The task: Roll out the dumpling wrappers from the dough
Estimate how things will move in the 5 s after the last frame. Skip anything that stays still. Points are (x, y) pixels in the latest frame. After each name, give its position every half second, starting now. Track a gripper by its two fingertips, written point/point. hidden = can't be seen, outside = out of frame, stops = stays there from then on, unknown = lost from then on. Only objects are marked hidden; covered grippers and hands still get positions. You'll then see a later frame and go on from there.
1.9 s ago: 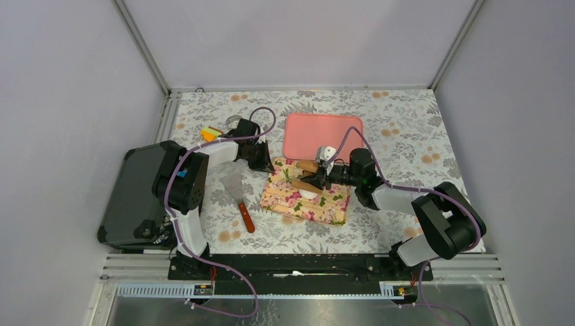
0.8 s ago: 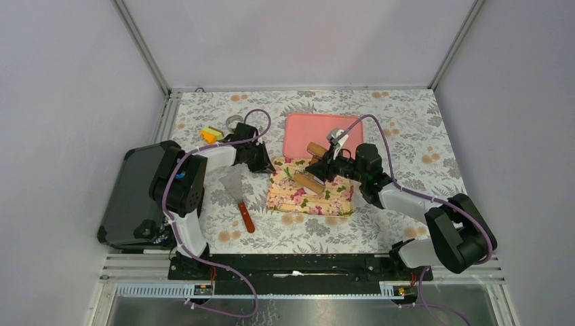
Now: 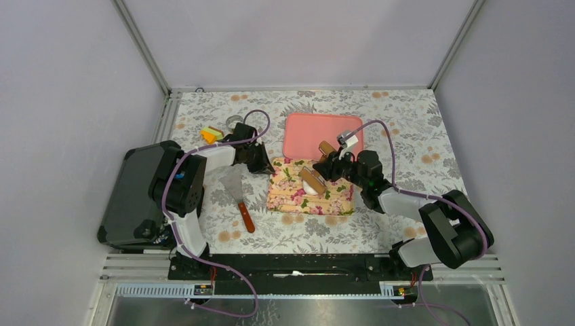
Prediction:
wooden dough roller: (319, 167) (316, 169) (312, 175) (308, 182) (305, 183) (309, 165) (312, 172) (312, 173) (312, 174) (311, 180) (318, 162)
robot's right gripper: (314, 165)/(318, 162) (311, 169)/(315, 165) (307, 175)/(310, 170) (303, 183)/(306, 179) (296, 179)/(298, 174) (305, 170)/(308, 166) (308, 172)/(312, 167) (307, 172)/(311, 168) (306, 173)/(310, 169) (305, 175)/(309, 171) (309, 160)/(313, 156)

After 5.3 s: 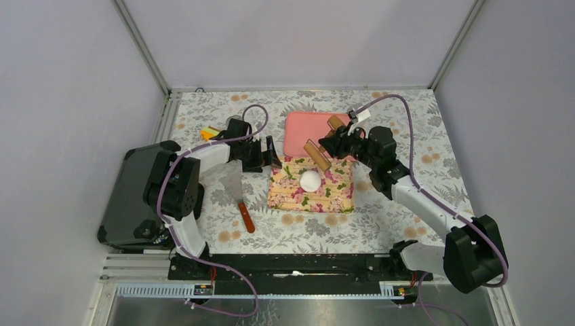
wooden dough roller: (326, 141) (336, 140) (334, 144) (332, 148) (329, 152) (323, 162) (315, 177) (306, 191) (303, 195) (302, 197) (301, 200)
floral board: (311, 185) (311, 185) (311, 185) (308, 194) (304, 206) (301, 212) (299, 214) stops
white dough: (310, 181) (310, 181) (310, 181) (307, 191) (304, 203) (301, 209) (298, 210) stops
scraper with orange handle: (239, 201) (239, 201) (239, 201) (234, 202) (229, 204) stops
robot's left gripper: (262, 170)/(281, 166) (273, 136)/(290, 145) (269, 157)/(282, 168) (277, 168)/(280, 170) (274, 181)/(274, 181) (285, 169)/(285, 169) (295, 167)/(295, 167) (293, 168)/(296, 173) (275, 160)/(286, 175) (272, 171)/(280, 180) (277, 177)/(279, 180)
robot's right gripper: (319, 139)/(325, 137) (330, 136)/(336, 134) (327, 143)/(332, 141) (325, 149)/(331, 147) (330, 147)/(336, 145) (313, 168)/(317, 161) (302, 178)/(302, 171) (300, 196)/(299, 189) (296, 195)/(294, 188) (295, 200)/(294, 193) (296, 204)/(294, 197)

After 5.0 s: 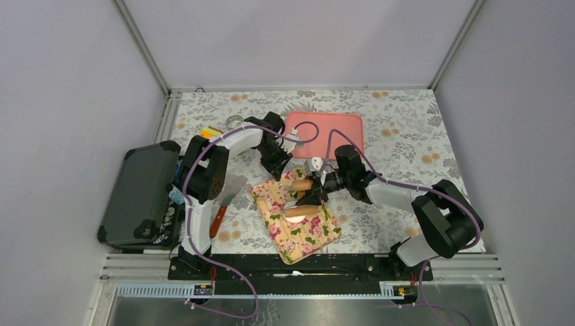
wooden dough roller: (301, 200) (301, 203) (303, 208) (305, 212) (297, 181) (303, 185) (299, 176) (300, 185) (301, 194) stops
robot's right gripper: (296, 204)/(294, 197) (296, 208)/(294, 202) (297, 212)/(295, 206) (303, 220)/(301, 214) (290, 183)/(291, 177) (297, 187)/(299, 182) (291, 175)/(293, 169) (296, 197)/(297, 191) (297, 199)/(298, 193) (296, 197)/(297, 191) (297, 194)/(299, 189)

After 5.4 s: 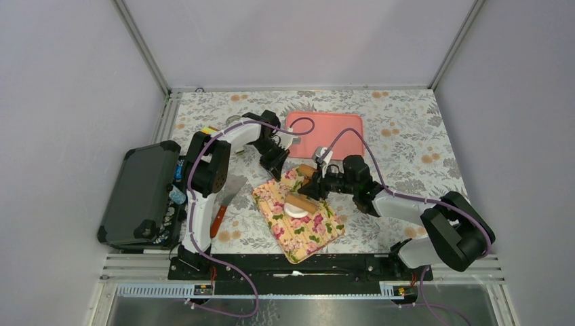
wooden dough roller: (304, 188) (304, 177) (305, 166) (304, 169) (301, 181) (299, 194) (297, 202) (296, 206) (299, 215) (298, 200) (297, 180)
robot's right gripper: (299, 189)/(302, 184) (307, 183)/(310, 178) (304, 170)/(308, 165) (293, 184)/(295, 178) (293, 195)/(295, 189) (293, 202)/(294, 195) (292, 207)/(292, 200) (292, 211)/(291, 204) (295, 224)/(294, 219) (290, 195)/(290, 190) (293, 180)/(297, 177)

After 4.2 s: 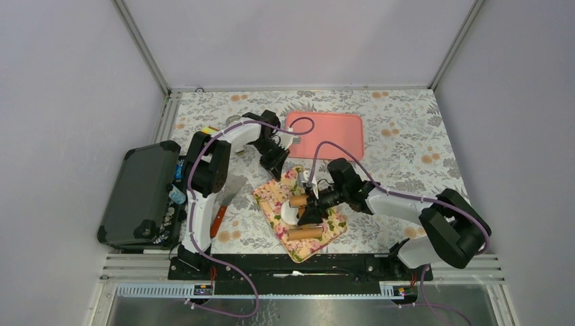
wooden dough roller: (302, 220) (295, 183) (300, 182) (297, 187) (293, 198) (297, 211) (309, 203) (306, 195) (304, 186) (302, 166) (303, 168)
floral board: (300, 214) (302, 211) (305, 206) (305, 205) (305, 205) (304, 200) (304, 196) (305, 193) stops
white dough: (293, 212) (296, 208) (300, 206) (301, 209) (301, 209) (300, 203) (301, 197) (303, 191) (305, 184) stops
robot's right gripper: (297, 223)/(296, 217) (288, 180)/(291, 176) (294, 182)/(298, 178) (292, 190)/(295, 185) (288, 202)/(289, 195) (291, 215)/(291, 209) (303, 205)/(305, 199) (303, 194)/(305, 188) (300, 189)/(301, 183) (296, 165)/(299, 160) (298, 169)/(301, 165)

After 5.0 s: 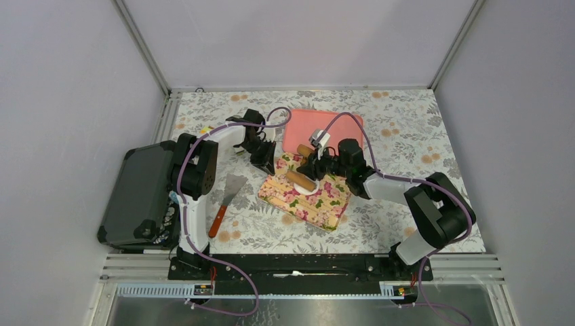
wooden dough roller: (303, 168) (300, 170) (299, 172) (298, 175) (297, 180) (296, 186) (296, 191) (304, 178) (314, 165) (323, 152) (325, 147)
robot's left gripper: (273, 174)/(273, 174) (273, 174)/(273, 174) (273, 174)/(273, 174) (273, 174)/(273, 174) (273, 174)/(273, 174) (273, 174)/(273, 174) (273, 174)/(273, 174) (273, 174)/(273, 174) (273, 174)/(273, 174) (271, 174)/(272, 174) (261, 162)/(280, 164)
robot's right gripper: (298, 169)/(301, 165) (295, 173)/(298, 168) (294, 175)/(297, 170) (293, 178)/(296, 173) (293, 181)/(295, 176) (292, 184)/(294, 179) (291, 195)/(293, 190) (296, 184)/(298, 179) (303, 155)/(306, 151) (317, 151)/(323, 149) (321, 144)/(327, 142)

